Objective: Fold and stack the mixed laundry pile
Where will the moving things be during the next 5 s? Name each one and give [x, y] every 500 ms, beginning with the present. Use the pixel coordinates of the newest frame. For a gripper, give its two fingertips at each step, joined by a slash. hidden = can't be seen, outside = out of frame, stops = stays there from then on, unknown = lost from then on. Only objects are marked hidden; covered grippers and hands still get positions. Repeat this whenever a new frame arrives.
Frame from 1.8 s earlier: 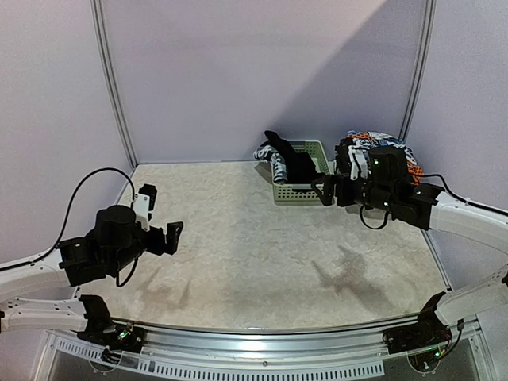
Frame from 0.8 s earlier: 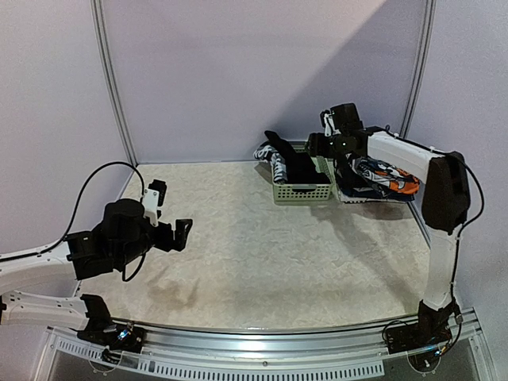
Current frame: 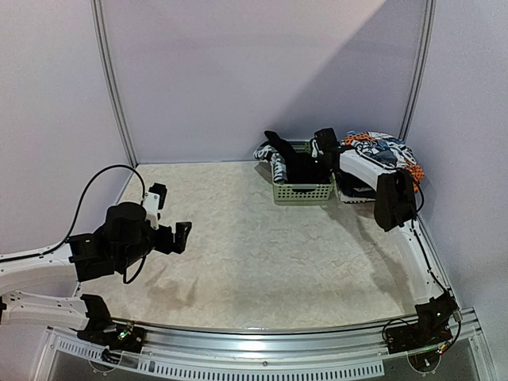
black T-shirt: [295, 162] [295, 162] [297, 156] [300, 149] [291, 138] [252, 144] [245, 144] [245, 163] [243, 195] [247, 228] [245, 252]
robot's left gripper: [160, 216]/[191, 225] [161, 217]/[192, 226] [160, 216]/[191, 224] [159, 215]/[189, 222] [174, 216]/[203, 227] [210, 205]/[234, 222] [233, 203]/[233, 203] [195, 201]/[195, 201] [144, 164]/[144, 164] [186, 187]/[186, 187] [199, 227]/[200, 227]
robot's right gripper: [298, 168]/[312, 171] [299, 173]/[301, 174] [300, 164]/[301, 165] [303, 121]/[303, 121] [271, 108]/[271, 108] [255, 42]/[257, 42] [259, 45]/[261, 44] [278, 50]/[280, 49] [303, 88]/[304, 88] [340, 182]/[341, 181] [331, 207]/[347, 208]

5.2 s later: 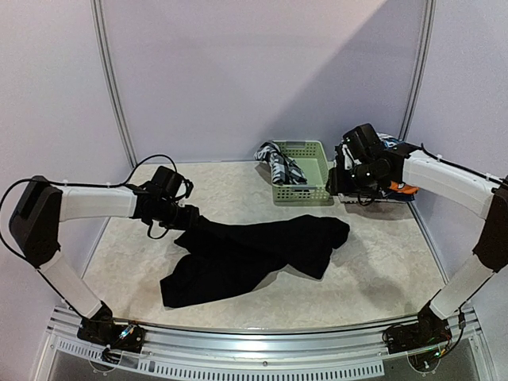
black T-shirt: [246, 256] [246, 256] [246, 256] [246, 256] [246, 256] [240, 244] [230, 253] [225, 254] [223, 254] [231, 255] [258, 258]
robot's left gripper: [185, 222]/[201, 223] [180, 219]/[206, 225] [239, 236]/[258, 257] [306, 264]/[308, 289] [318, 272]/[318, 272] [263, 165]/[263, 165] [180, 231]/[180, 231] [180, 202]/[198, 203] [224, 214]/[239, 221] [234, 222]/[234, 222] [198, 210]/[198, 210]
robot's right gripper: [325, 189]/[345, 190] [314, 230]/[332, 226] [332, 251]/[352, 250] [359, 230]/[378, 235] [363, 236]/[383, 240] [361, 215]/[381, 219] [303, 227]/[323, 225] [278, 236]/[294, 233] [262, 266]/[276, 263] [280, 263]/[281, 263] [331, 237]/[332, 237]

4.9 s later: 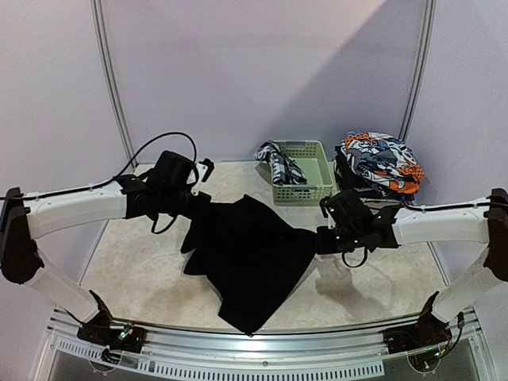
black T-shirt: [250, 257] [279, 259] [295, 248] [297, 247] [296, 248] [295, 249] [295, 249] [293, 251] [293, 252] [291, 248] [281, 244]
robot's left gripper: [209, 205]/[209, 205] [177, 235]/[177, 235] [186, 272]/[203, 279] [202, 224]/[218, 230] [228, 258]/[234, 262] [223, 281]/[230, 286] [203, 266]/[216, 273] [188, 247]/[205, 252] [217, 245]/[230, 252] [225, 245]/[225, 245] [178, 189]/[178, 189]
robot's right gripper: [317, 242]/[318, 242] [353, 226]/[354, 226] [355, 198]/[364, 200] [308, 205]/[324, 206] [255, 219]/[269, 219] [246, 233]/[259, 233] [238, 241]/[248, 241] [253, 262]/[254, 262] [254, 262]/[254, 261] [256, 262]/[258, 261] [282, 244]/[298, 237]

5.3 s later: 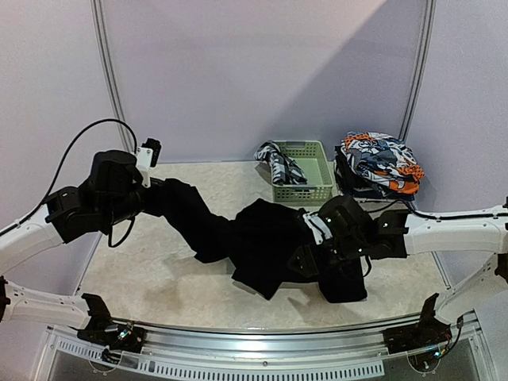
black T-shirt: [269, 241] [269, 243] [269, 243] [269, 243] [259, 232] [250, 212] [248, 189] [245, 171] [242, 152] [228, 248] [245, 272]
robot's left gripper: [168, 186]/[169, 186] [172, 191]/[172, 191] [170, 192]/[170, 192] [170, 192]/[170, 192] [151, 178]/[152, 178] [112, 145]/[112, 145] [60, 91]/[61, 91] [6, 28]/[6, 28] outside [163, 134]/[163, 134] [175, 170]/[175, 170]
robot's right gripper: [288, 266]/[304, 259] [253, 262]/[269, 255] [248, 261]/[263, 255] [255, 255]/[256, 255] [277, 213]/[278, 213] [350, 156]/[350, 156] [392, 87]/[392, 86] [434, 22]/[434, 22] [444, 4]/[444, 4] [348, 178]/[349, 178] [337, 201]/[337, 201]

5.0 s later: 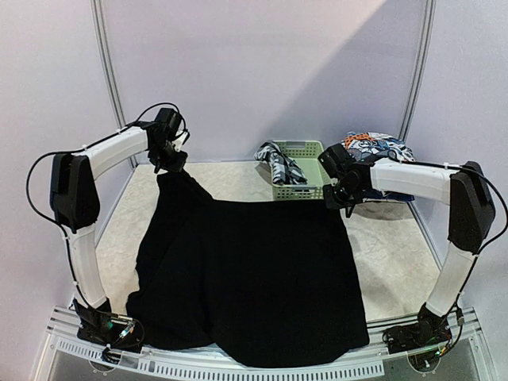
black T-shirt: [247, 274] [247, 272] [247, 276] [247, 276] [247, 276] [247, 276] [247, 271] [249, 256] [251, 248] stops
robot's left gripper: [175, 168]/[175, 168] [182, 155]/[196, 160] [162, 157]/[188, 161] [143, 226]/[164, 228] [140, 241]/[158, 241] [145, 241]/[159, 241] [155, 236]/[155, 236] [161, 200]/[161, 200] [155, 193]/[170, 194] [128, 213]/[155, 211] [138, 261]/[158, 259]
robot's right gripper: [337, 201]/[338, 201] [340, 196]/[348, 195] [324, 191]/[347, 189] [310, 234]/[331, 229] [308, 247]/[328, 244] [308, 253]/[328, 251] [309, 242]/[327, 242] [315, 229]/[333, 231] [320, 222]/[338, 223] [320, 227]/[340, 226] [329, 259]/[352, 257]

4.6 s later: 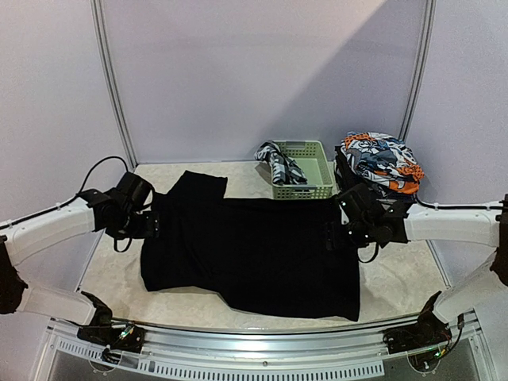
black T-shirt: [251, 248] [251, 248] [251, 248] [251, 248] [251, 248] [251, 248] [251, 246] [252, 241] [251, 234] [249, 228] [248, 225]
robot's left gripper: [133, 231]/[157, 229] [135, 271]/[157, 270] [138, 286]/[154, 285] [161, 278]/[161, 278] [160, 273]/[160, 273] [159, 271]/[159, 271] [155, 271]/[155, 271] [146, 254]/[146, 254] [149, 224]/[149, 224] [171, 208]/[171, 208] [161, 205]/[183, 207]
robot's right gripper: [321, 238]/[343, 237] [331, 263]/[354, 262] [327, 277]/[351, 275] [332, 292]/[353, 290] [349, 314]/[368, 309] [350, 318]/[362, 314] [353, 314]/[353, 313] [365, 291]/[366, 291] [367, 257]/[367, 257] [361, 238]/[361, 238] [353, 234]/[354, 234]

